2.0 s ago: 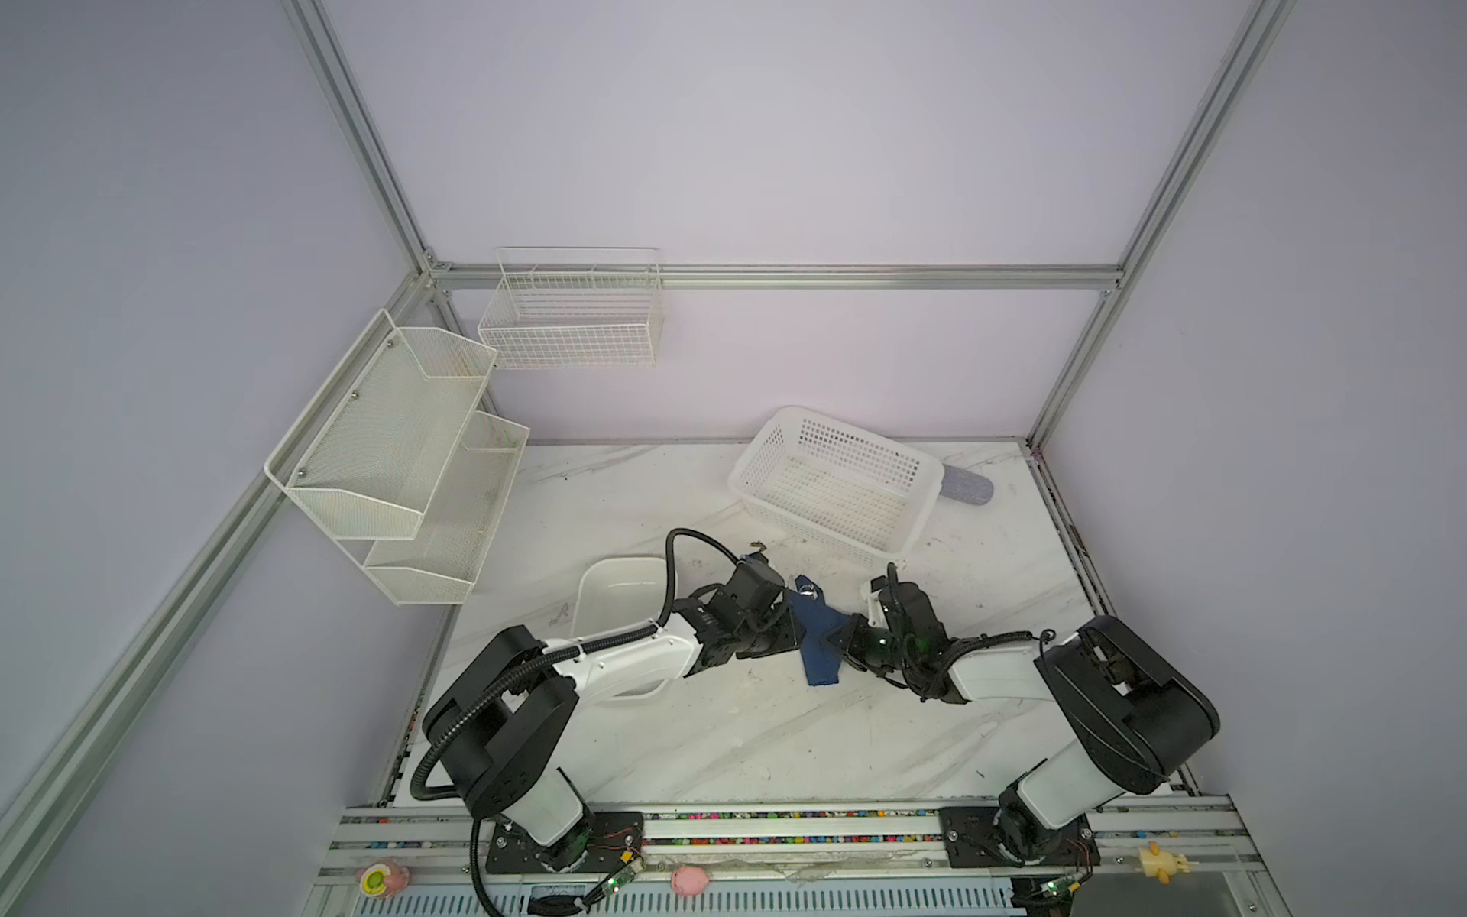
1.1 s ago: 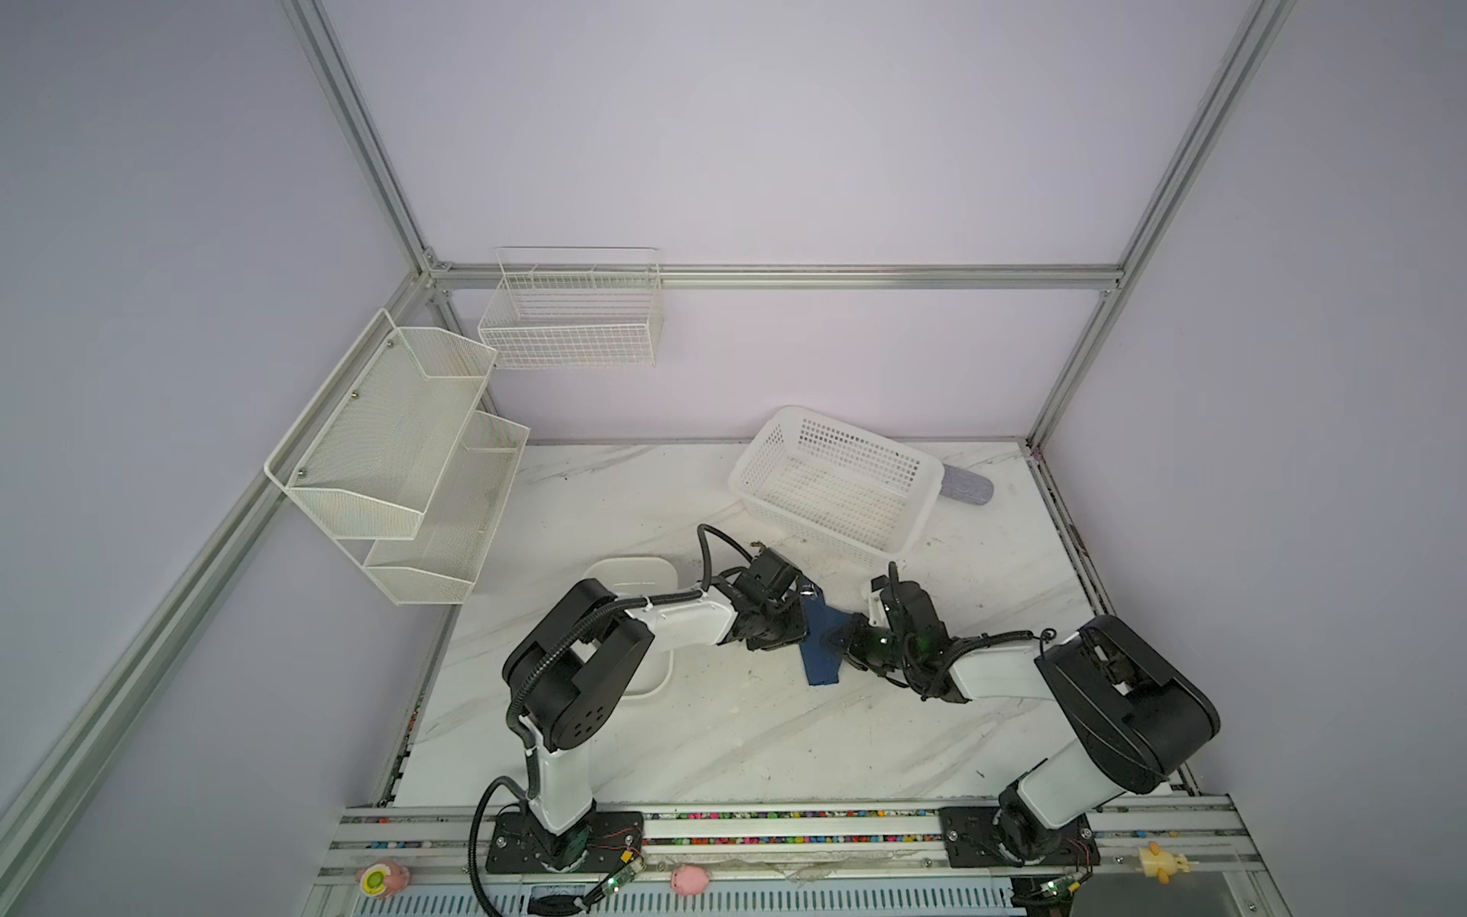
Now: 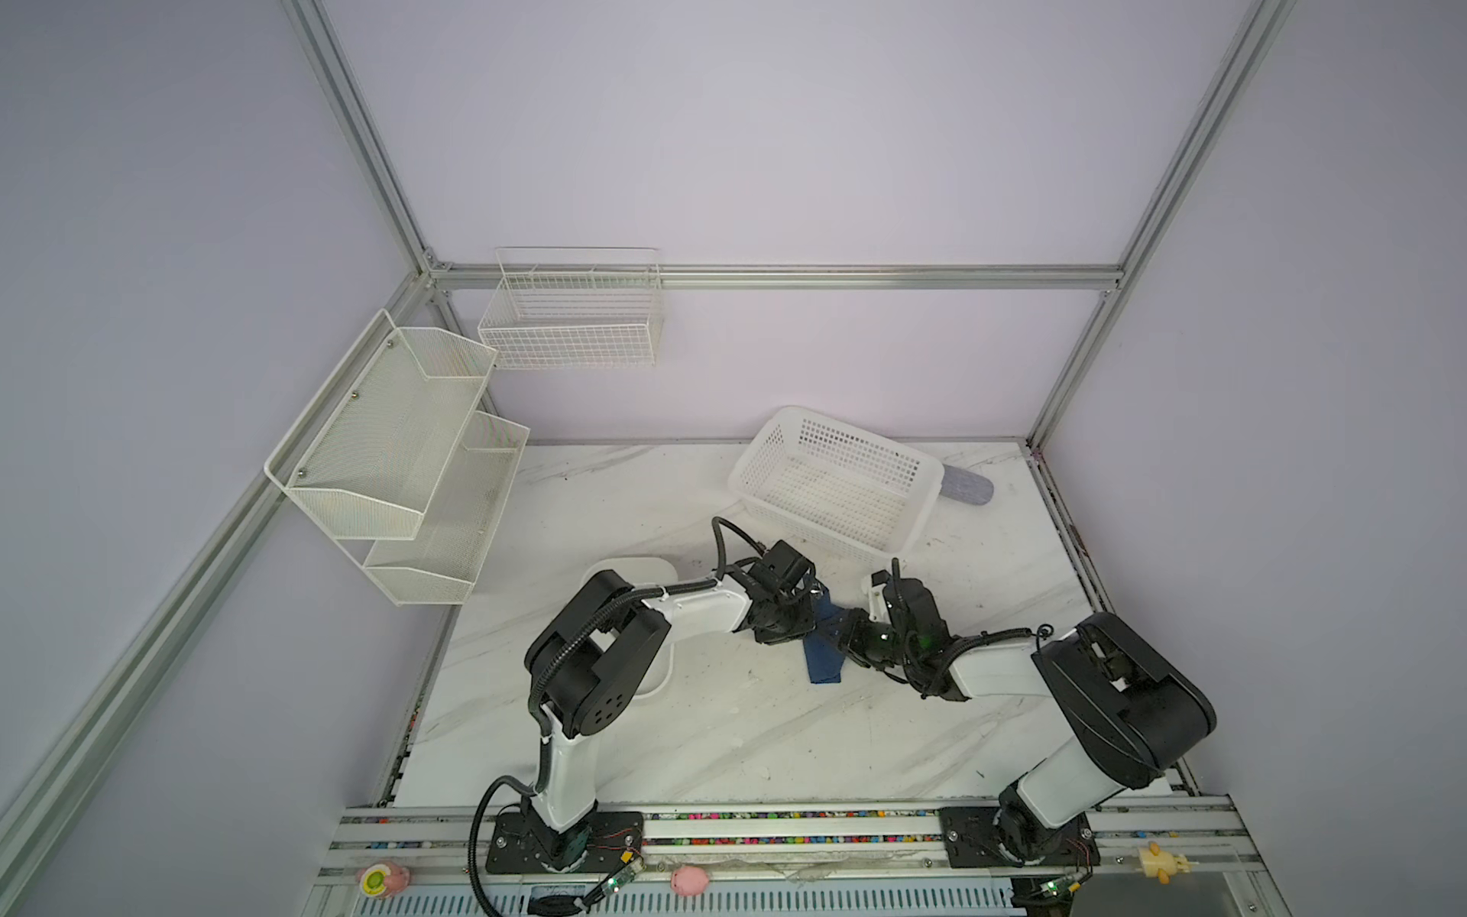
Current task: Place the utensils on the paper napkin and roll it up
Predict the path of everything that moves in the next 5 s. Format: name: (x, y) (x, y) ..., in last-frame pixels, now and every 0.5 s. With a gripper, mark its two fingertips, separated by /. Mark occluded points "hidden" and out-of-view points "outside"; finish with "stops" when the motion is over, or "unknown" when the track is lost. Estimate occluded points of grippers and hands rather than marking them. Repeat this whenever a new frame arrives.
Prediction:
blue napkin roll with utensils: (821, 633) (825, 634) (832, 640) (832, 630) (828, 610) (825, 580) (822, 556) (816, 540) (813, 536) stops
left gripper: (816, 624)/(807, 635) (814, 620)/(806, 632) (807, 610)/(802, 621) (795, 601)/(791, 619) (782, 573)/(775, 596) (789, 564)/(779, 585) (794, 546)/(787, 567) (796, 534)/(789, 555) (806, 532)/(798, 549) (807, 525)/(801, 536) (807, 523)/(802, 530)
right gripper: (832, 633)/(834, 640) (833, 635)/(835, 642) (837, 642)/(839, 649) (834, 633)/(837, 640) (825, 612)/(828, 619) (821, 582)/(823, 589) (818, 558)/(820, 565) (812, 541)/(814, 548) stops

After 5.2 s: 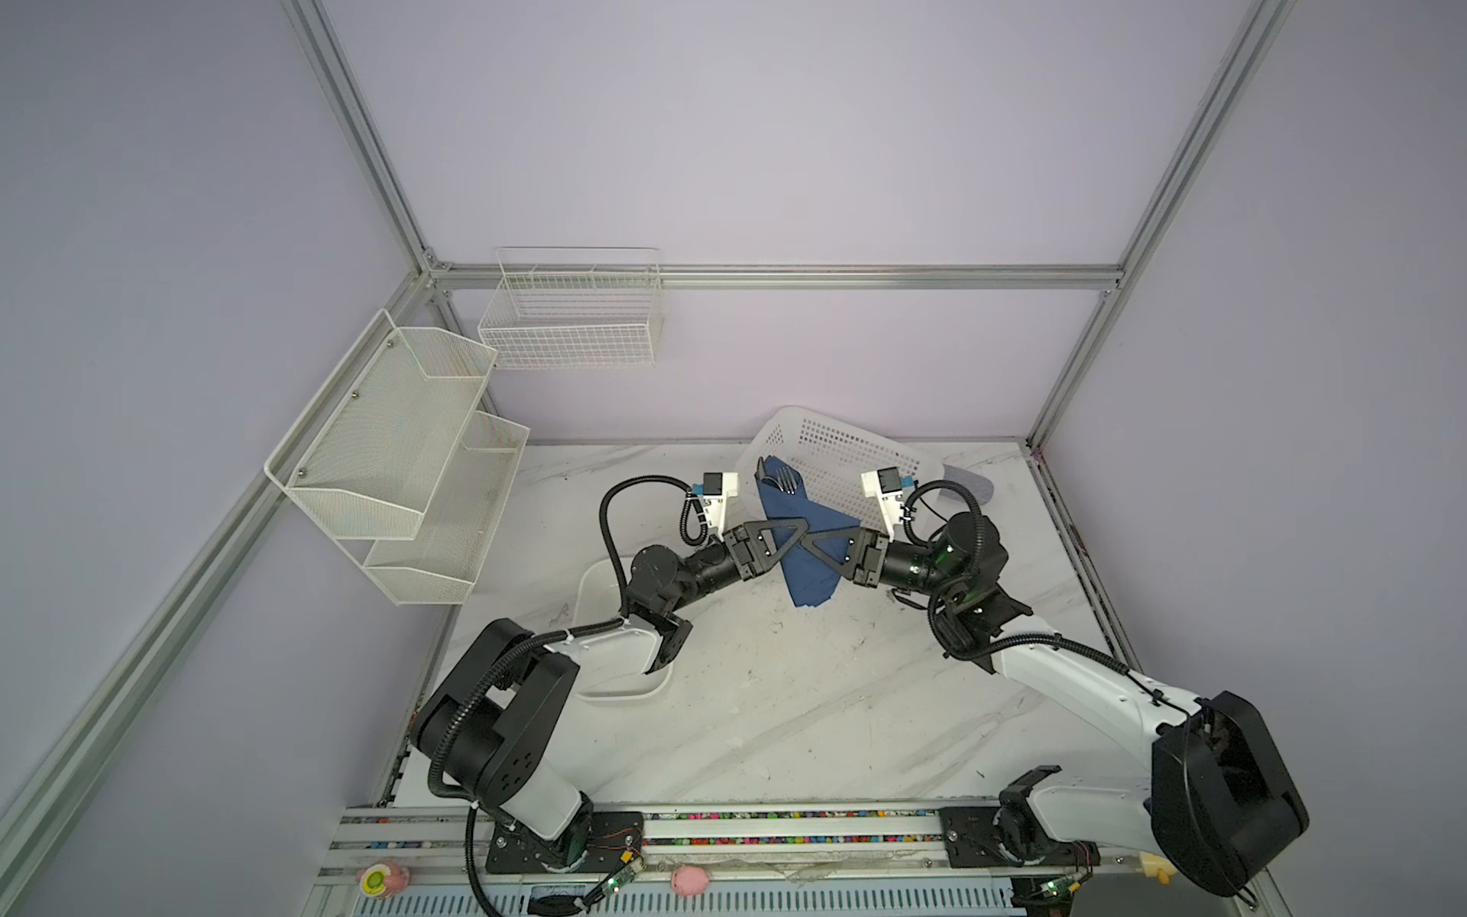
right gripper: (802, 536)/(805, 543) (803, 536)/(805, 543) (804, 535)/(806, 543) (806, 532)/(809, 544) (816, 527)/(817, 544) (830, 515)/(830, 535) (844, 497)/(844, 520) (809, 518)/(811, 534) (805, 520)/(809, 536) (800, 534)/(804, 548) (789, 544)/(794, 558)

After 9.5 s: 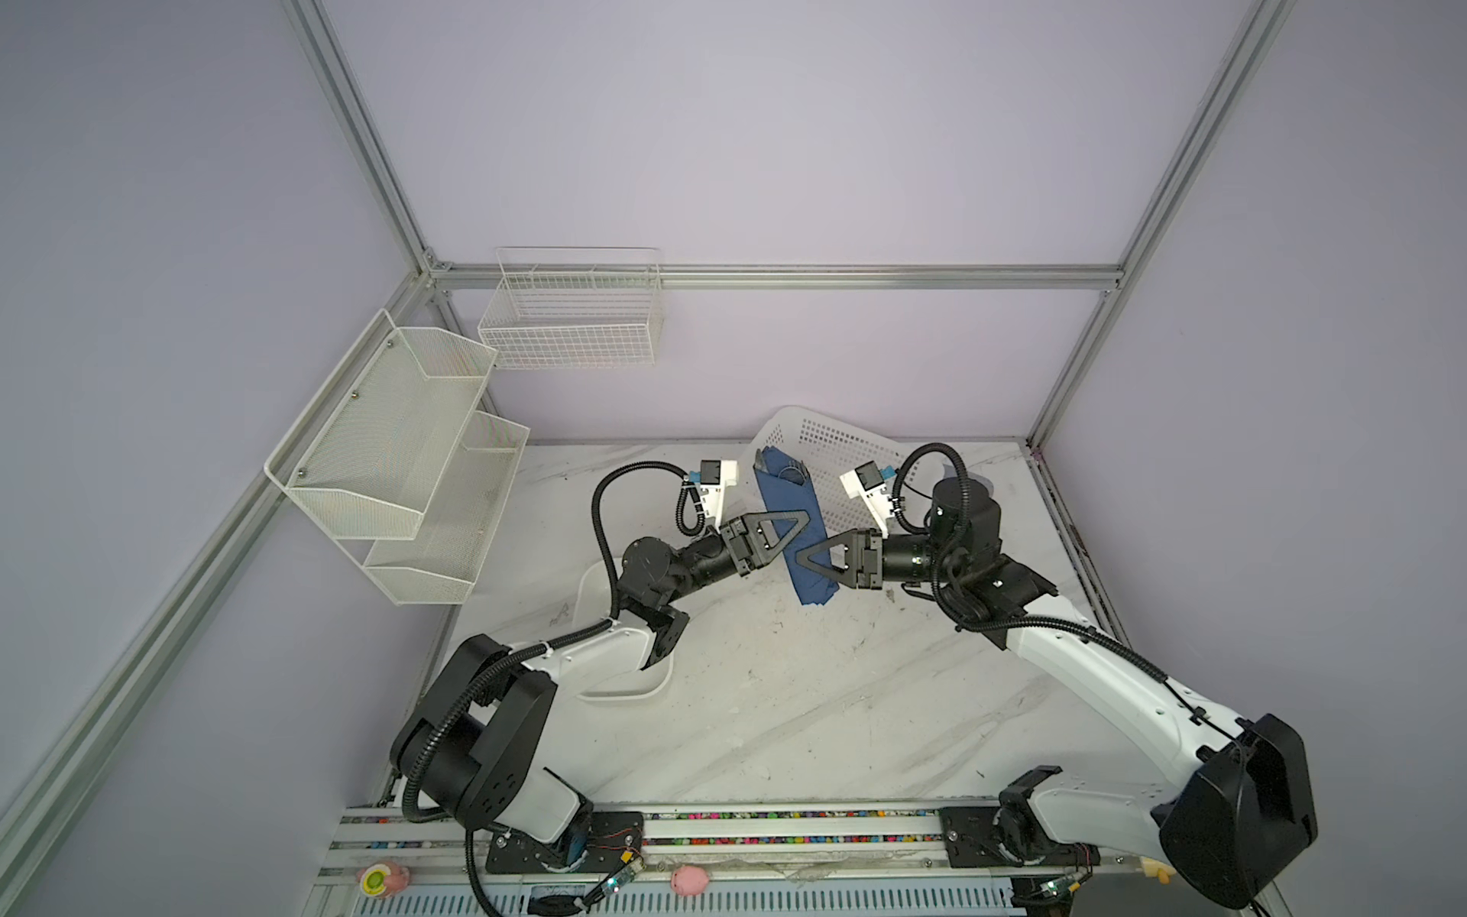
right gripper: (800, 552)/(800, 566) (797, 552)/(798, 563) (795, 552)/(798, 560) (795, 552)/(798, 559) (795, 554)/(798, 559) (795, 553)/(798, 559) (809, 543)/(810, 555) (825, 532)/(825, 550) (858, 508)/(857, 527) (863, 510)/(865, 527) (859, 529)/(862, 542)

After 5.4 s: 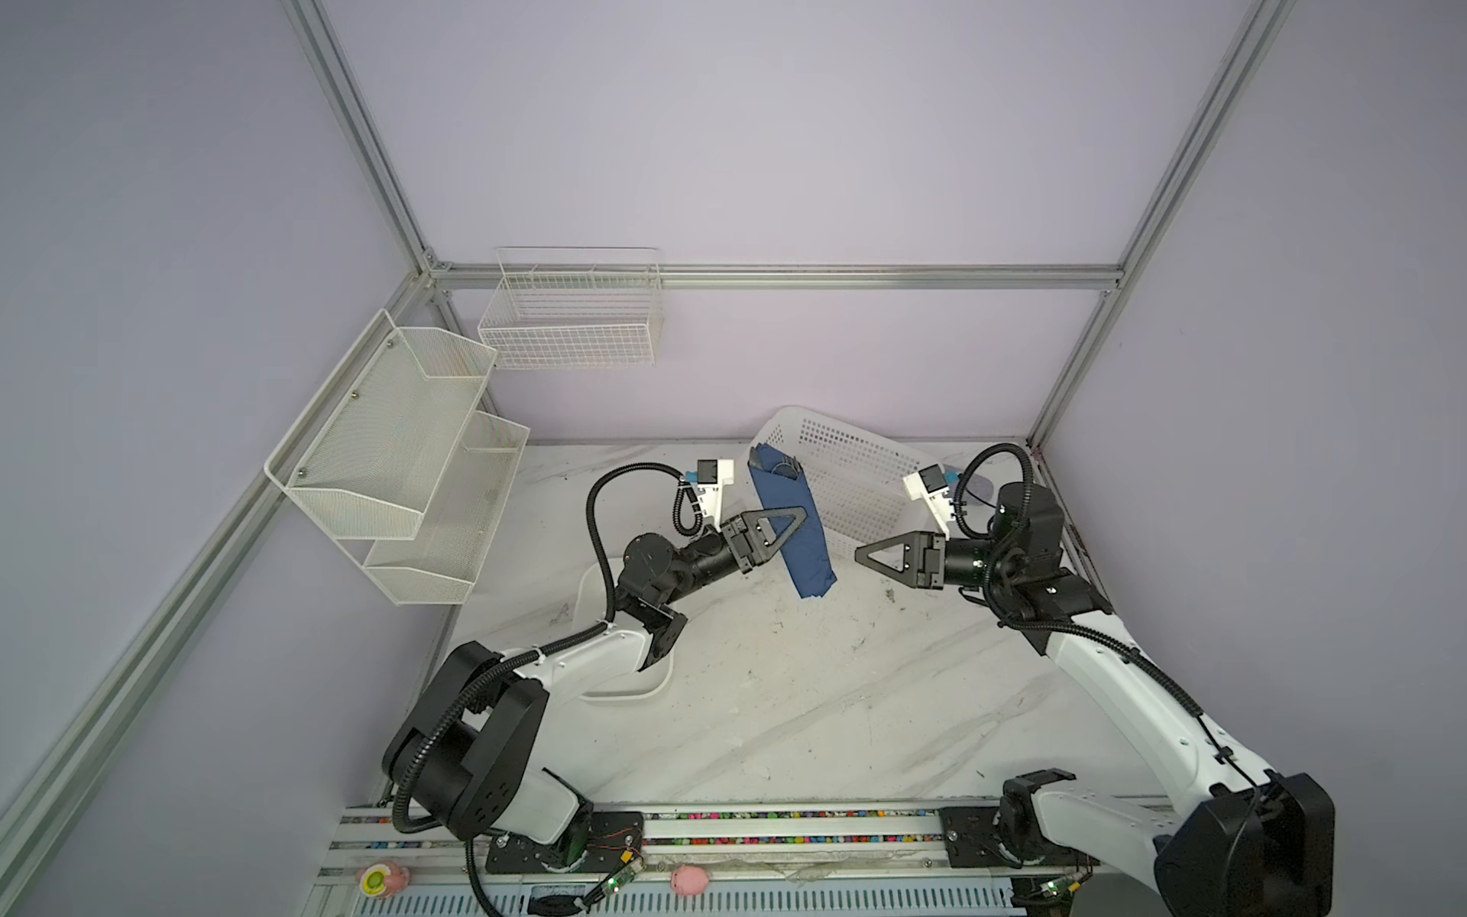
blue napkin roll with utensils: (791, 520) (789, 520) (789, 520) (787, 518) (786, 517) (779, 518) (786, 525) (800, 529) (820, 516) (835, 518) (838, 519)
white perforated basket: (837, 481) (837, 481) (837, 481) (837, 481) (837, 483) (835, 504) (835, 522) stops
left gripper: (805, 511)/(800, 518) (805, 511)/(800, 518) (805, 511)/(800, 518) (802, 508)/(797, 515) (800, 508)/(795, 515) (793, 507)/(788, 514) (800, 515)/(795, 522) (812, 520)/(807, 527) (826, 512)/(821, 519) (837, 514)/(833, 521) (839, 515)/(835, 522)
right gripper: (855, 552)/(855, 562) (832, 568)/(834, 573) (829, 571)/(831, 575) (849, 536)/(853, 547) (851, 529)/(858, 540) (825, 559)/(832, 569) (854, 533)/(860, 546) (892, 503)/(897, 519) (901, 516)/(908, 530) stops

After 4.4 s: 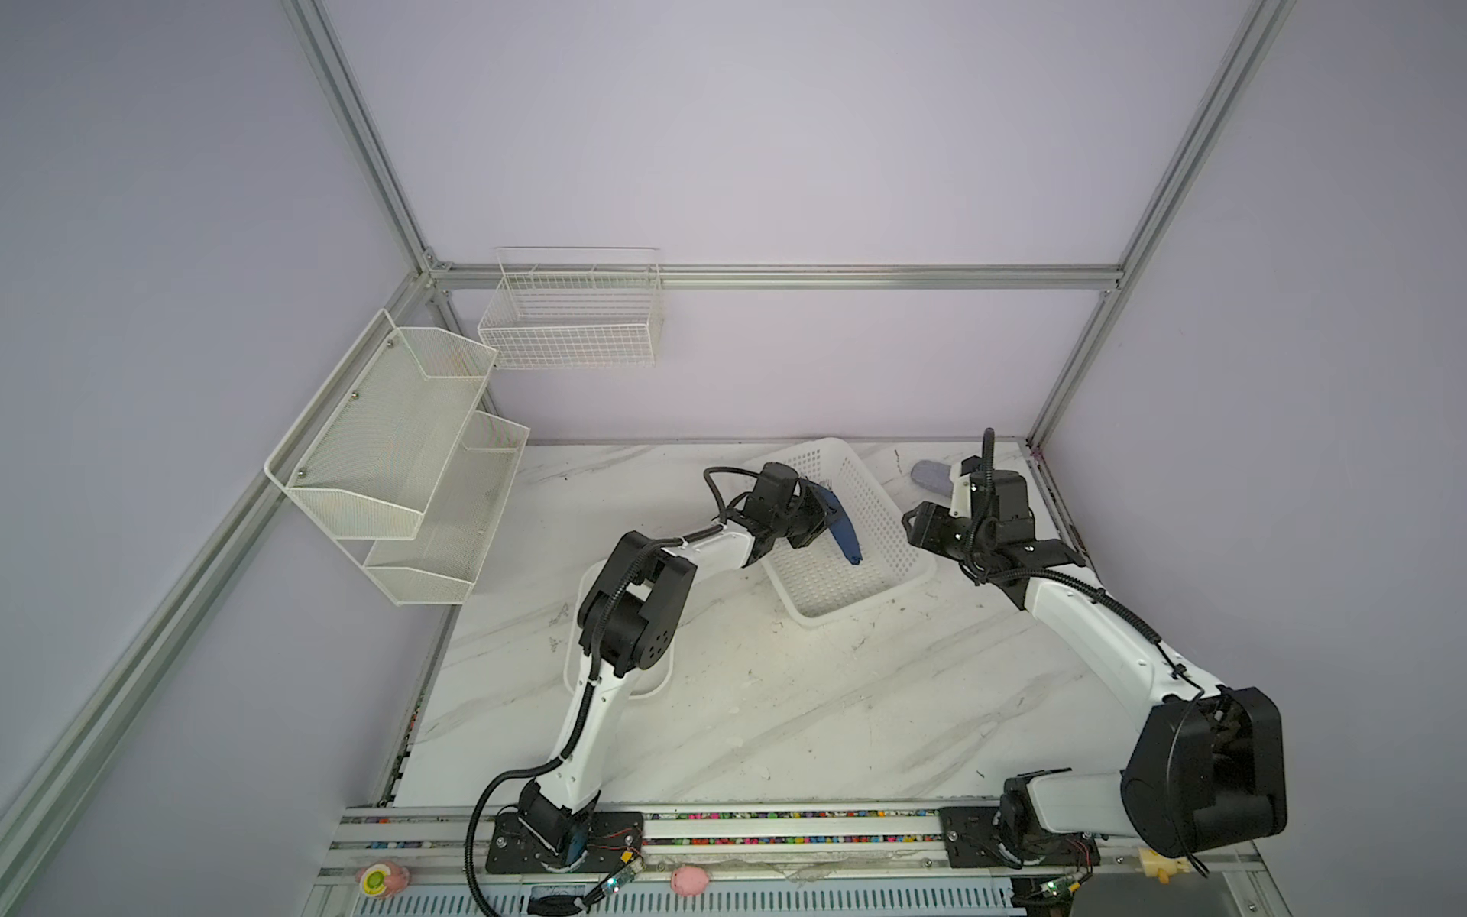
left gripper: (837, 514)/(832, 520) (839, 515)/(834, 522) (841, 516)/(837, 523) (839, 504)/(834, 511) (837, 504)/(832, 511) (839, 523)/(832, 530) (839, 523)/(832, 530) (848, 520)/(821, 534) (844, 516)/(810, 530) (826, 516)/(801, 530) (825, 521)/(799, 535)
right gripper: (901, 516)/(908, 530) (901, 524)/(908, 536) (901, 532)/(908, 543) (876, 550)/(883, 559) (871, 552)/(878, 562) (869, 552)/(876, 562) (871, 552)/(878, 562) (876, 548)/(883, 559) (880, 535)/(887, 549) stops

